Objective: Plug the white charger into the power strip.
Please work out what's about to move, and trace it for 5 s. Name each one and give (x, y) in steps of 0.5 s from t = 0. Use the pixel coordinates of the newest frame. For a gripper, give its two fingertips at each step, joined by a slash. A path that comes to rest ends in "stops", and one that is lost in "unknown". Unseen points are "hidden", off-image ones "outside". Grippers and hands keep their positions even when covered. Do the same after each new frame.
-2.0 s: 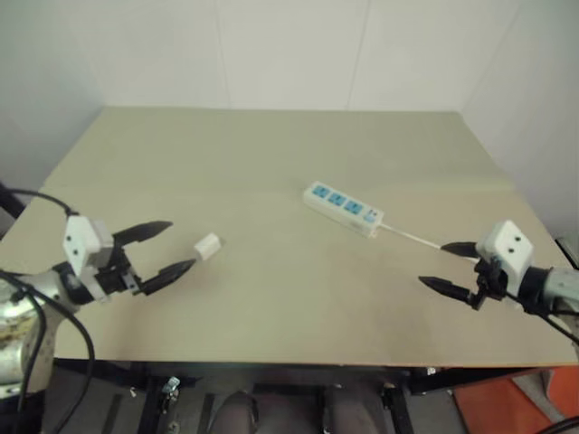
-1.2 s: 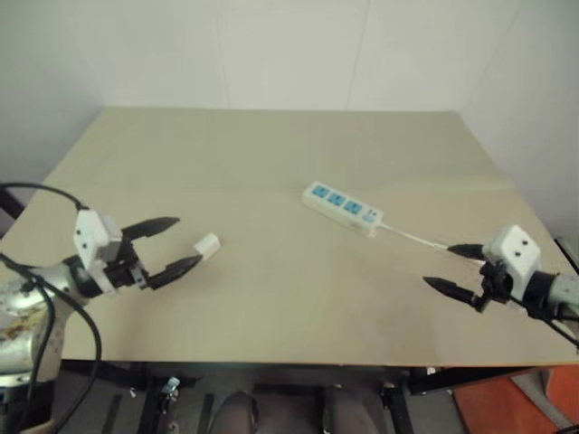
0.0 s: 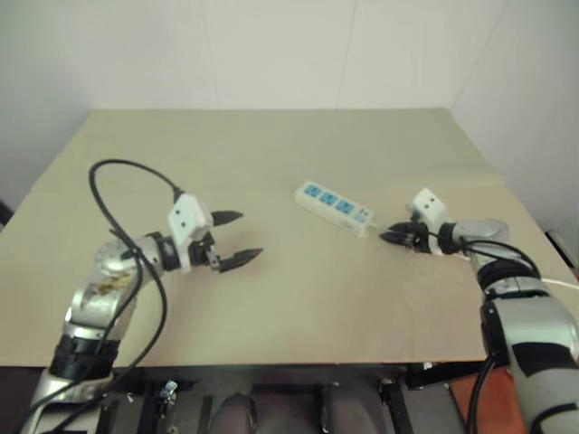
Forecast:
white power strip with blue sockets: (335, 208) (333, 208) (337, 254) (339, 253) (339, 253) (337, 253) (337, 252) (335, 255) (299, 269) (293, 274) (291, 274)
left gripper: (243, 214)/(263, 250) (248, 210)/(268, 245) (258, 216)/(274, 253) (262, 216)/(276, 253) (264, 212)/(278, 250) (264, 212)/(278, 250) (261, 212)/(275, 250) (255, 207)/(273, 241) (230, 182)/(257, 203) (212, 198)/(237, 221) (189, 222)/(219, 244)
right gripper: (388, 228)/(379, 236) (378, 236)/(375, 240) (396, 276)/(393, 281) (404, 248)/(389, 278) (380, 249)/(362, 276) (370, 247)/(351, 273) (369, 250)/(348, 274) (367, 253)/(348, 277) (332, 254)/(324, 287) (324, 259)/(316, 292) (323, 261)/(314, 294)

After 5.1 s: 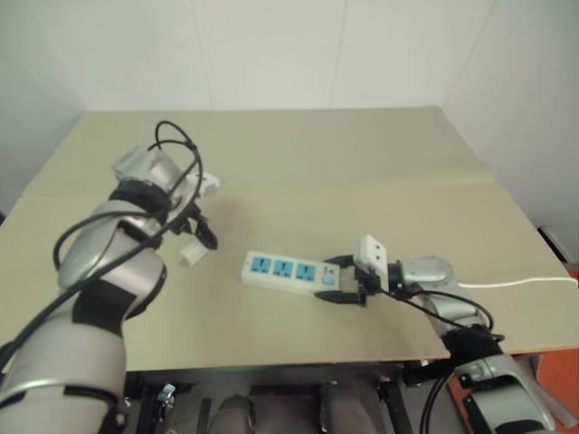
white power strip with blue sockets: (291, 274) (291, 274) (291, 274) (292, 277) (291, 291) (281, 293) (278, 293) stops
white charger: (194, 251) (197, 248) (201, 244) (234, 217) (288, 211) (311, 256) (304, 267) (298, 278) (293, 281) (293, 279) (288, 285)
left gripper: (184, 228)/(215, 249) (191, 229)/(218, 246) (198, 228)/(218, 241) (235, 202)/(248, 210) (293, 191)/(300, 200) (320, 237)/(322, 249) (314, 249)/(315, 262) (308, 262)/(308, 275) (303, 264)/(303, 278) (304, 263)/(303, 277) (298, 269)/(297, 284)
right gripper: (323, 261)/(314, 294) (323, 262)/(314, 294) (324, 262)/(314, 295) (324, 265)/(316, 298) (322, 274)/(316, 309) (313, 274)/(307, 310) (311, 273)/(305, 310) stops

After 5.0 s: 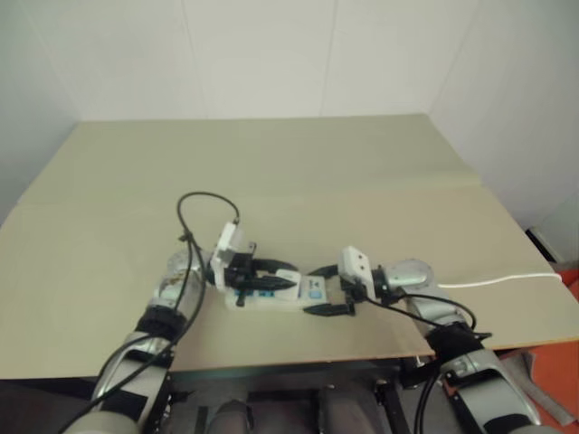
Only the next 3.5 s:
left gripper: (298, 269)/(297, 284) (302, 268)/(301, 283) (304, 269)/(303, 284) (302, 271)/(301, 286) (299, 274)/(298, 288) (294, 274)/(293, 293) (280, 261)/(278, 301) (249, 231)/(245, 269)

